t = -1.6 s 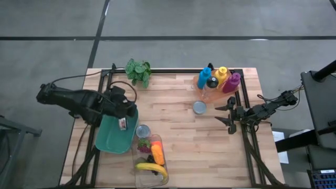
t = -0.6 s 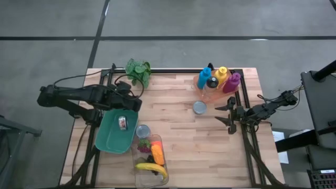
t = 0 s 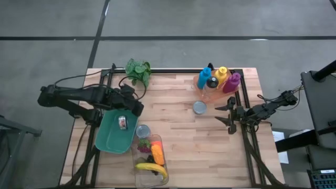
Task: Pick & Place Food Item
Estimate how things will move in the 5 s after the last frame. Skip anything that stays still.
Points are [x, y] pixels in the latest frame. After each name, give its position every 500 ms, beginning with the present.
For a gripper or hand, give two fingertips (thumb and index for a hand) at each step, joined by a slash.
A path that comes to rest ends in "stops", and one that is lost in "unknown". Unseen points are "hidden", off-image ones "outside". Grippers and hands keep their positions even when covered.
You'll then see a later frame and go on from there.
pink-labelled tin can: [143, 132] [143, 132] [143, 132] [143, 132] [145, 130] [148, 126] stops
green plastic bin: [117, 129] [117, 129] [117, 129] [117, 129] [117, 127] [120, 123] [121, 121] stops
small dark-labelled tin can: [123, 123] [123, 123] [123, 123] [123, 123] [124, 122] [126, 118] [127, 115] stops
robot's left gripper: [134, 97]/[141, 102] [141, 108]/[148, 111] [143, 124]/[151, 125] [142, 129]/[151, 129] [143, 128]/[152, 129] [150, 120]/[158, 121] [149, 121]/[157, 122] [150, 118]/[157, 121] [150, 118]/[155, 124] stops

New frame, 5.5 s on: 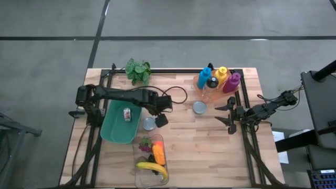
pink-labelled tin can: [149, 124] [149, 124] [149, 125] [149, 125] [150, 125] [153, 114] [155, 107] stops
green plastic bin: [122, 119] [121, 120] [119, 122] [117, 125] stops
small dark-labelled tin can: [127, 114] [127, 114] [125, 117] [123, 120] stops
robot's left gripper: [159, 109]/[162, 117] [153, 113]/[157, 120] [148, 116]/[152, 122] [150, 121]/[155, 126] [152, 121]/[157, 126] [155, 110]/[160, 115] [157, 103]/[162, 108] [152, 99]/[158, 105] [146, 99]/[151, 103] [146, 101]/[148, 102] [148, 100]/[148, 100]

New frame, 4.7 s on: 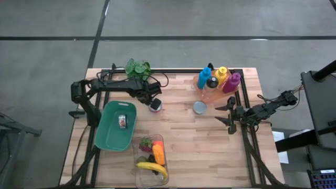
robot's left gripper: [147, 101]/[148, 101] [148, 101]/[148, 101] [149, 103]/[149, 103] [149, 104]/[149, 104] [149, 104]/[149, 104] [147, 105]/[147, 105] [147, 106]/[147, 106] [147, 105]/[147, 105] [146, 107]/[146, 107] [146, 107]/[146, 107] [154, 107]/[154, 107]

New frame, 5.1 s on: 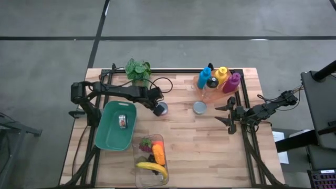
robot's left gripper: [155, 107]/[155, 107] [158, 106]/[158, 106] [157, 106]/[157, 106] [157, 107]/[157, 107] [154, 109]/[154, 109] [153, 111]/[153, 111] [157, 104]/[157, 104] [160, 101]/[160, 101] stops

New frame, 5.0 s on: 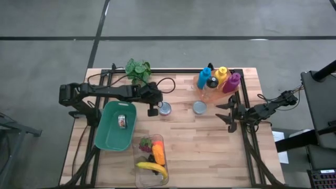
robot's left gripper: [161, 101]/[161, 101] [162, 100]/[162, 100] [163, 99]/[164, 99] [163, 99]/[163, 99] [159, 102]/[159, 102] [160, 105]/[160, 105] [161, 109]/[161, 109] [160, 108]/[160, 108] [160, 104]/[160, 104] [156, 104]/[156, 104] [155, 107]/[155, 107]
robot's right gripper: [216, 114]/[216, 107] [216, 106]/[217, 101] [211, 102]/[212, 101] [194, 102]/[194, 102] [181, 106]/[181, 106] [175, 109]/[175, 108] [175, 109]/[175, 109] [172, 111]/[172, 111] stops

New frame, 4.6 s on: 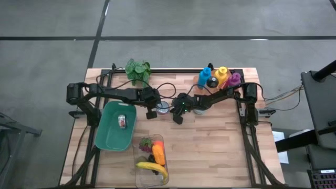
passerby's hand: outside outside outside outside outside [48, 9]/[45, 12] [129, 13]/[125, 16] [194, 23]/[190, 26] [267, 27]/[263, 31] outside outside
robot's right gripper: [170, 112]/[170, 112] [170, 112]/[170, 112] [171, 110]/[171, 110] [174, 109]/[174, 109] [174, 108]/[174, 107] [171, 107]/[171, 107] [169, 108]/[169, 108] [165, 111]/[165, 111] [162, 109]/[162, 109] [160, 105]/[160, 105] [158, 102]/[158, 102]

